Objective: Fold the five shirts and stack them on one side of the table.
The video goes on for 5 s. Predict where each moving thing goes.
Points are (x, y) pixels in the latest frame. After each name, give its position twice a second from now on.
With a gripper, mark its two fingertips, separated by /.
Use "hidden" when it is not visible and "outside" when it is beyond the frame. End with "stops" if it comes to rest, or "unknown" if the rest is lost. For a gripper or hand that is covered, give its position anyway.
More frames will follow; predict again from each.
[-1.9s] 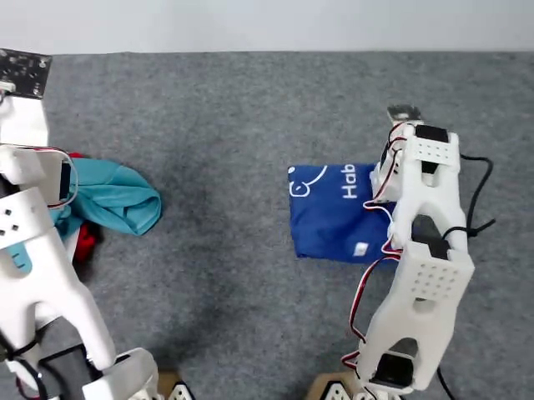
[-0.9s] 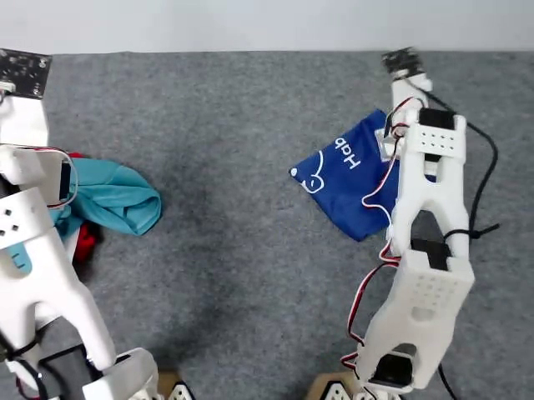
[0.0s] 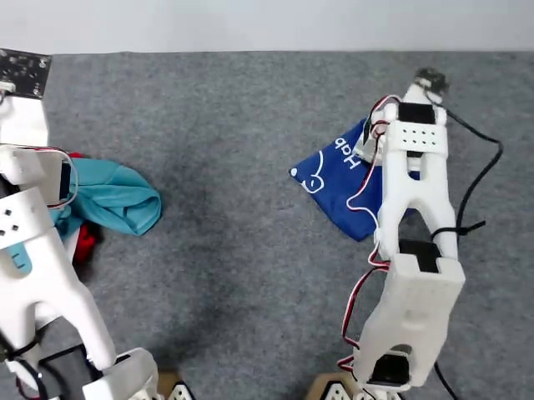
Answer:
folded blue shirt: (365, 175) (366, 174) (367, 167) (411, 174) (451, 200) (487, 230) (509, 248) stops
left gripper: (55, 190)/(47, 190) (59, 195)/(50, 194) (60, 196)/(50, 195) (60, 196)/(50, 195) (60, 198)/(50, 197) (59, 200)/(49, 199) (58, 204)/(48, 202) (58, 208)/(47, 206) (62, 215)/(46, 212) (64, 222)/(42, 214) (53, 215)/(43, 210)
right gripper: (360, 160)/(387, 172) (362, 169)/(373, 175) (365, 164)/(372, 169) (417, 167)/(424, 170) outside outside outside (466, 205)/(480, 202) (451, 201)/(470, 196) (430, 235)/(450, 230) (415, 267)/(435, 263)

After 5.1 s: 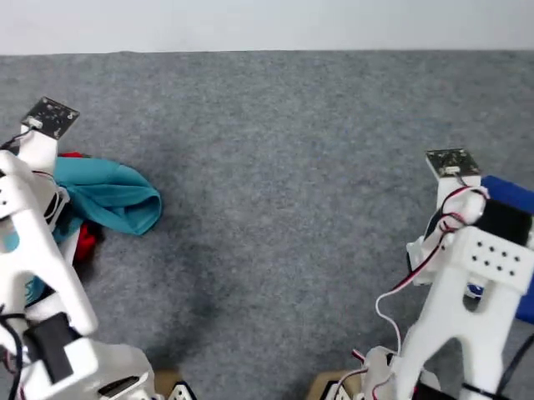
teal shirt: (77, 208) (74, 199) (142, 191) (212, 226) (237, 243) (237, 243) (239, 238) (244, 224) (286, 208) (276, 184) (340, 159)
left gripper: (50, 213)/(44, 209) (48, 185)/(41, 182) (127, 154)/(118, 150) (155, 176)/(138, 168) (160, 197)/(140, 187) (159, 210)/(141, 200) (145, 218)/(128, 209) (111, 218)/(95, 212) (118, 221)/(102, 214) (102, 227)/(87, 221) (65, 238)/(50, 234)
right gripper: (413, 272)/(433, 267) (415, 272)/(435, 269) (416, 272)/(436, 269) (389, 267)/(409, 262) (356, 248)/(374, 241) (319, 220)/(335, 211) (300, 182)/(312, 174) (304, 130)/(312, 124) (341, 116)/(348, 111) (310, 71)/(318, 66) (375, 50)/(384, 46)

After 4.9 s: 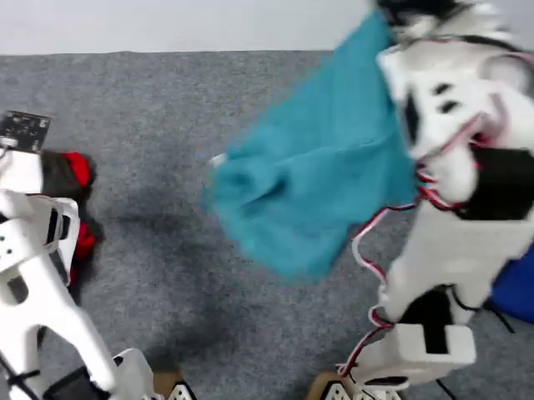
teal shirt: (325, 162) (400, 146) (312, 184) (259, 207) (259, 207) (259, 206) (259, 206) (260, 205) (252, 208) (233, 217) (217, 223)
left gripper: (67, 237)/(52, 233) (57, 242)/(42, 238) (86, 255)/(71, 249) (145, 262)/(131, 250) (227, 262)/(219, 242) (245, 259)/(241, 238) (216, 241)/(212, 226) (188, 224)/(183, 215) (154, 221)/(149, 216) (113, 242)/(108, 238) (80, 258)/(74, 255)
right gripper: (385, 43)/(394, 39) (335, 77)/(344, 72) (301, 129)/(315, 121) (318, 163)/(335, 153) (382, 177)/(400, 169) (395, 195)/(414, 188) (398, 203)/(417, 196) (400, 210)/(420, 204) (381, 210)/(400, 203) (329, 197)/(348, 188) (287, 188)/(302, 180)

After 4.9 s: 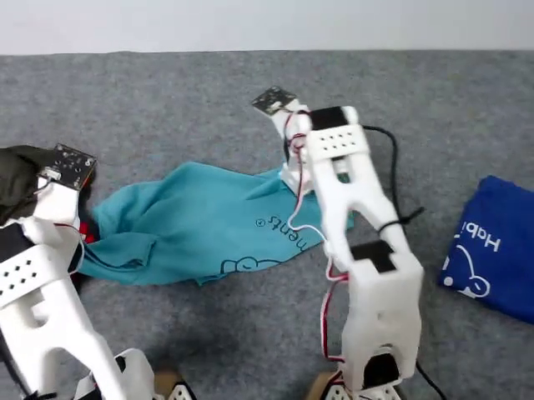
teal shirt: (217, 223) (217, 223) (221, 226) (229, 240) stops
left gripper: (80, 258)/(74, 255) (80, 258)/(74, 255) (83, 254)/(77, 250) (82, 246)/(76, 242) (87, 245)/(81, 242) (88, 246)/(82, 242) (90, 247)/(84, 244) stops
right gripper: (288, 187)/(305, 177) (282, 195)/(289, 191) (308, 190)/(314, 185) (342, 216)/(348, 211) (330, 204)/(343, 194) (291, 264)/(302, 250) (285, 240)/(293, 230) (284, 225)/(292, 217) (278, 263)/(287, 250) (283, 277)/(291, 265) (296, 275)/(301, 268)

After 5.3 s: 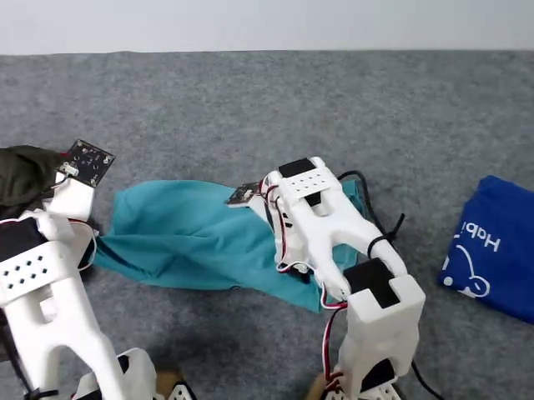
teal shirt: (234, 239) (232, 227) (234, 192) (237, 159) (235, 166) (238, 169) (238, 159) (241, 210) (255, 199) (261, 197) (258, 208)
left gripper: (91, 248)/(85, 245) (89, 236)/(83, 232) (74, 165)/(67, 162) (33, 65)/(24, 65) (3, 58)/(0, 62) (4, 73)/(0, 77) (6, 67)/(0, 70) (31, 82)/(23, 84) (116, 75)/(110, 73) (167, 80)/(163, 76) (169, 104)/(165, 98)
right gripper: (298, 274)/(302, 268) (313, 217)/(318, 211) (378, 145)/(384, 140) (433, 88)/(441, 83) (507, 82)/(516, 77) (524, 110)/(532, 105) (522, 125)/(530, 120) (499, 131)/(507, 126) (428, 108)/(435, 103) (383, 107)/(388, 101) (375, 140)/(379, 134)

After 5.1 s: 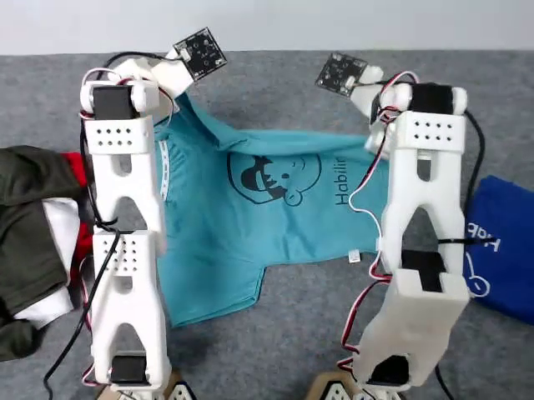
teal shirt: (257, 210) (256, 218) (257, 228) (257, 230) (257, 232) (257, 234) (257, 235) (258, 233) (261, 229) stops
left gripper: (169, 108)/(165, 102) (171, 146)/(169, 140) (170, 223)/(170, 217) (172, 274)/(172, 267) (171, 302)/(172, 285) (167, 301)/(169, 276) (167, 263)/(161, 244) (166, 236)/(149, 224) (157, 230)/(139, 219) (21, 243)/(4, 238) outside
right gripper: (374, 147)/(377, 140) (375, 178)/(377, 171) (395, 208)/(398, 202) (394, 213)/(397, 207) (395, 220)/(398, 212) (399, 218)/(405, 207) (383, 206)/(396, 192) (353, 191)/(366, 181) (354, 174)/(361, 168) (310, 203)/(317, 190) (257, 265)/(259, 248)

